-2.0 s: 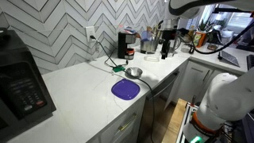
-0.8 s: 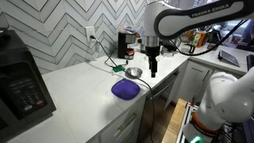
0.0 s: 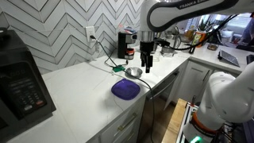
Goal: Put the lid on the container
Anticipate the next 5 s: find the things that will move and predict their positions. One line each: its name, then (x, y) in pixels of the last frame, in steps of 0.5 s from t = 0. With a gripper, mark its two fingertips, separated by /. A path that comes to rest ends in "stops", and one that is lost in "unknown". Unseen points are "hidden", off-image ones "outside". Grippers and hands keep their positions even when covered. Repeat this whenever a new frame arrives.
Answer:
gripper: (143, 67)/(147, 73) (134, 69)/(137, 75) (129, 74)/(131, 80) (124, 78)/(125, 82) (123, 78)/(124, 81) (123, 79)/(124, 81) (121, 77)/(122, 82) (119, 77)/(119, 81) (122, 78)/(122, 81) (124, 76)/(124, 79) (125, 78)/(125, 80)

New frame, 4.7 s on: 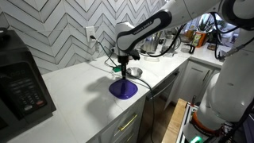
purple plastic lid: (123, 89) (123, 89) (123, 89) (123, 89) (122, 89) (119, 89) (119, 73) (118, 57) (117, 41) (116, 35) (126, 26)
gripper: (124, 76)/(124, 79) (125, 78)/(125, 81) (124, 78)/(124, 80) (123, 78)/(123, 80) (123, 79)/(123, 80) (121, 78)/(121, 79) (121, 64)/(121, 64) (123, 58)/(123, 58) (126, 38)/(126, 38) (124, 31)/(124, 31) (139, 11)/(139, 11)

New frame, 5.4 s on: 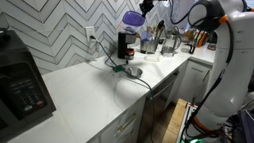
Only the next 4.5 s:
purple plastic lid: (133, 19) (134, 21) (136, 24) (134, 23) (133, 21) (134, 19) (129, 20) (128, 22) (128, 24) (128, 25)
gripper: (144, 17)/(143, 17) (145, 19)/(144, 19) (148, 24)/(147, 24) (146, 25)/(145, 25) (143, 22)/(142, 22) (143, 21)/(142, 21) (137, 23)/(136, 23) (135, 25)/(134, 25) (135, 26)/(134, 26) (137, 26)/(133, 23)

